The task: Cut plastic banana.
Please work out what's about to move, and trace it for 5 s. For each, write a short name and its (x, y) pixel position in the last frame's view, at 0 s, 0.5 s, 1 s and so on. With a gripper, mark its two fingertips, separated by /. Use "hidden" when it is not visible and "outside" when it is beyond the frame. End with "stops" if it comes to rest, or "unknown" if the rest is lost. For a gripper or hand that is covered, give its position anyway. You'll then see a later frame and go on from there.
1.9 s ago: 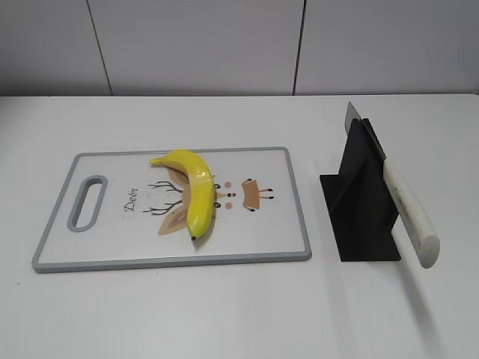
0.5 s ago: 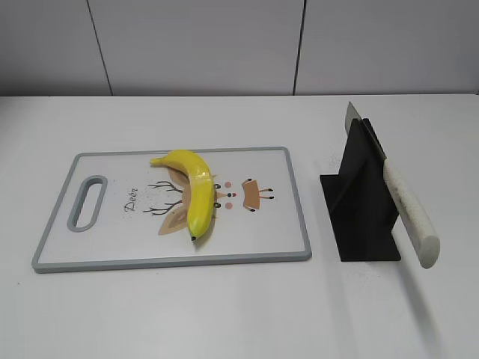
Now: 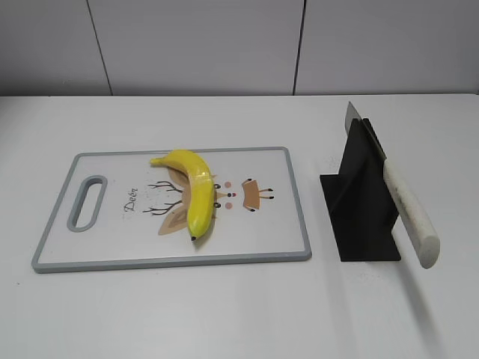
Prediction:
white-handled kitchen knife: (390, 178) (390, 178) (390, 178) (390, 178) (390, 178) (393, 176) (401, 173) (408, 167) (411, 120) (402, 62) (363, 34)
robot's right gripper: outside outside outside (427, 209)/outside (375, 236)/(427, 227) (392, 240)/(408, 238) (396, 234)/(412, 233) (409, 212)/(426, 212) (417, 154)/(435, 154) (415, 99)/(431, 95) (381, 61)/(393, 54)

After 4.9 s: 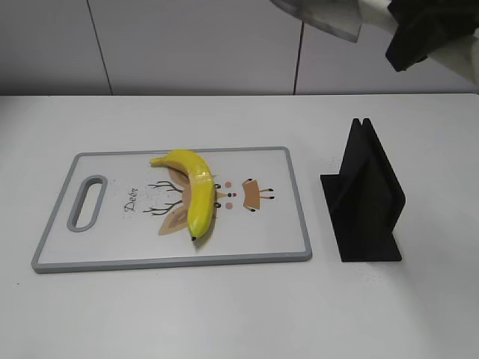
white-handled kitchen knife: (382, 25) (302, 63) (230, 101) (217, 109) (210, 115) (214, 138) (221, 165) (227, 168) (234, 158) (240, 145) (269, 119)
robot's left gripper: outside outside (72, 34)/(84, 86) (144, 95)/(141, 138) (147, 114)/(146, 131) (148, 130)/(148, 130) (172, 174)/(172, 174) (176, 167)/(176, 169) (167, 145)/(167, 146) (161, 114)/(161, 131) (117, 52)/(140, 96)
robot's right gripper: (394, 62)/(408, 56) (347, 83)/(352, 72) (297, 115)/(296, 105) (275, 120)/(273, 109) (270, 128)/(268, 118) (262, 130)/(261, 120) (276, 183)/(276, 174) (282, 198)/(282, 188) (285, 155)/(284, 145) (285, 150)/(285, 141) (300, 129)/(303, 121)

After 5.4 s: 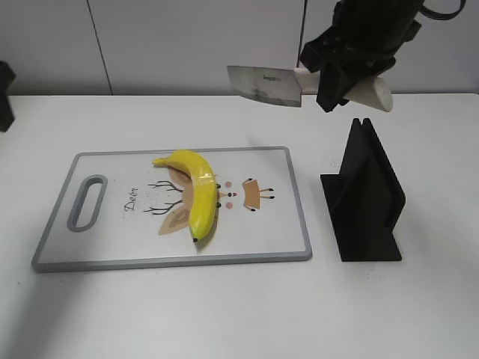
white-handled kitchen knife: (308, 87) (357, 91) (383, 98) (408, 105) (410, 122) (405, 142) (401, 159) (396, 165) (391, 172) (388, 175) (388, 175)
robot's left gripper: outside/(5, 133) outside outside outside stops
robot's right gripper: (321, 107)/(332, 103) (364, 118)/(379, 117) (424, 134)/(442, 134) (415, 133)/(432, 133) (406, 149)/(422, 149) (404, 152)/(420, 152) (402, 191)/(418, 191) (384, 188)/(415, 190) (380, 168)/(434, 168) outside outside

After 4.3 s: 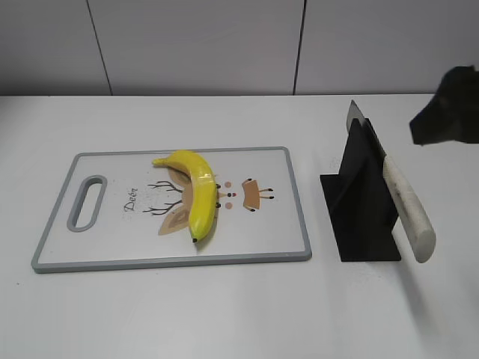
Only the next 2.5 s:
robot's right gripper: (426, 139)/outside outside outside stops

